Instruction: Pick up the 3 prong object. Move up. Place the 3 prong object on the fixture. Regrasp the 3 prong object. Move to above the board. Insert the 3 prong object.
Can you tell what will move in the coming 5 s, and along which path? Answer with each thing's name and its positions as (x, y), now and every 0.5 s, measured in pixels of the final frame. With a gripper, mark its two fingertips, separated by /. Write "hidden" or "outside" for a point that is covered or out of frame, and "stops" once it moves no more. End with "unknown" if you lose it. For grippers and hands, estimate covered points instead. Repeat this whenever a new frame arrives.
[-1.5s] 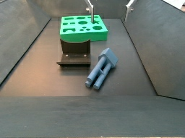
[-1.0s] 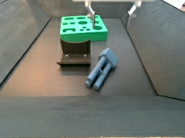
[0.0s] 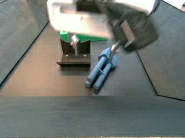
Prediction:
blue three-prong object: (103, 68) (103, 68) (103, 68) (103, 68) (101, 66) (101, 65) (99, 60) (97, 52) (95, 44) (97, 26) (90, 21)
gripper: (80, 54)/(108, 59) (76, 66)/(102, 71) (78, 73)/(102, 78) (82, 79)/(104, 85) (87, 81)/(97, 83) (87, 79)/(97, 81) (85, 77)/(95, 80) (85, 67)/(96, 70) (84, 53)/(96, 56) (84, 36)/(98, 39) (84, 30)/(96, 30)

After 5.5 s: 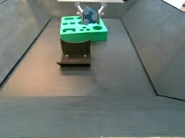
blue three-prong object: (90, 15) (82, 9) (79, 13) (76, 18) (75, 26) (76, 36) (76, 41) stops
gripper: (85, 23)/(95, 23) (76, 19)/(88, 19) (68, 18)/(80, 18) (69, 29)/(80, 29) (71, 46)/(80, 45) (70, 57)/(79, 57) (64, 55)/(84, 55) (61, 42)/(83, 42) (58, 26)/(82, 26) outside outside

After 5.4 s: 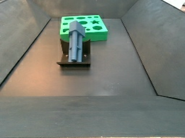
blue three-prong object: (76, 41) (76, 41) (76, 41) (76, 41) (76, 41) (76, 41) (76, 41) (74, 36) (69, 24) (63, 11) hidden
gripper: outside outside outside outside outside (63, 14)/(86, 12) (65, 30)/(86, 28) (71, 37)/(80, 36) (65, 24)/(75, 23) (59, 6)/(70, 5) outside

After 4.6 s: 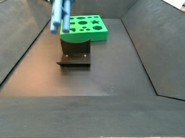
blue three-prong object: (62, 9) hidden hidden hidden hidden hidden hidden hidden hidden (83, 1) (84, 5)
gripper: (57, 1)/(69, 0) outside outside outside outside outside outside outside outside outside outside

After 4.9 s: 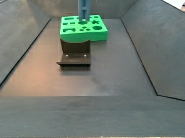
blue three-prong object: (84, 4) (84, 8) (83, 13) (83, 14) (84, 14) (85, 13) (84, 14) (83, 14) (83, 14) (85, 13) (85, 13)
gripper: outside outside/(86, 0) (81, 3)/(86, 5) (82, 4)/(87, 6) (84, 4)/(88, 6) (84, 4)/(88, 6) (83, 4)/(88, 6) (79, 5)/(84, 7) (79, 5)/(84, 7) (81, 3)/(86, 6) (82, 3)/(86, 5)

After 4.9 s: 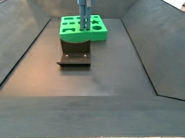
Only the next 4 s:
blue three-prong object: (85, 12) (85, 13) (85, 13) (86, 13) (85, 14) (83, 14) (83, 17) (83, 20) (83, 22)
gripper: (82, 3)/(86, 5) (82, 3)/(86, 6) (83, 4)/(86, 6) (83, 4)/(86, 6) (82, 4)/(85, 7) (80, 4)/(83, 7) (81, 4)/(84, 7) (81, 10)/(84, 13) (81, 16)/(83, 18)

